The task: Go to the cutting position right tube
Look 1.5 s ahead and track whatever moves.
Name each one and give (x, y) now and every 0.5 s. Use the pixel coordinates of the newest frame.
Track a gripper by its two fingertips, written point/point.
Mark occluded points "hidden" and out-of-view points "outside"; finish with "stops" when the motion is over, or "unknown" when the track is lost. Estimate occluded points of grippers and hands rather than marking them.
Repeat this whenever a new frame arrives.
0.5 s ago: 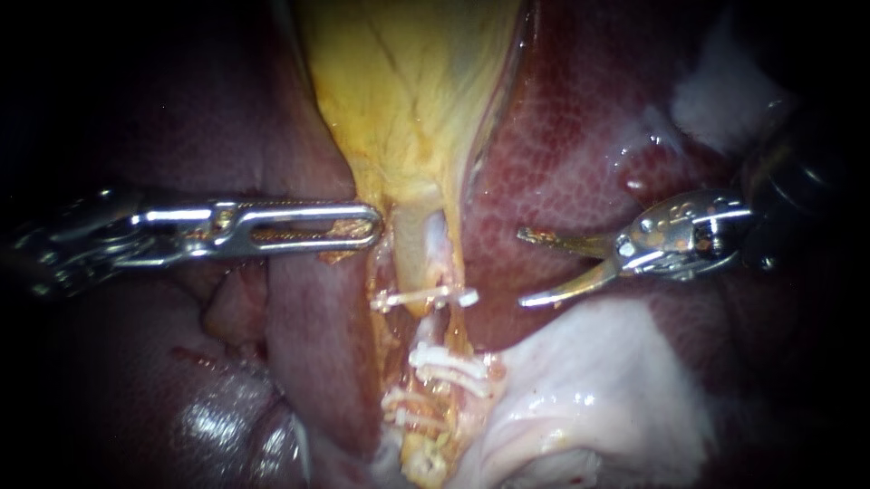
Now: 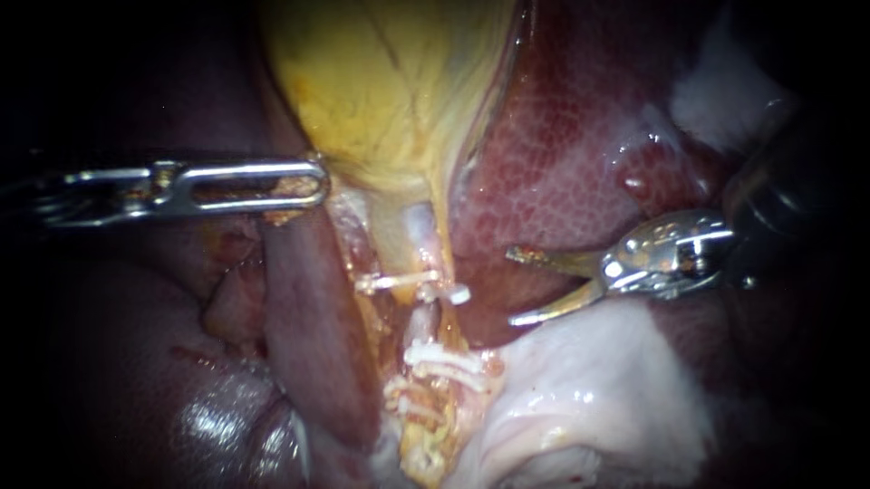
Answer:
thin clipped artery: (449, 299) (439, 296) (439, 296) (424, 298)
wide clipped duct: (397, 246) (379, 239) stops
left gripper: (328, 178)/(324, 190) (298, 168)/(292, 181) stops
right gripper: (506, 253)/(510, 321) (453, 292)/(446, 350) (424, 302)/(412, 349) (391, 312)/(381, 363)

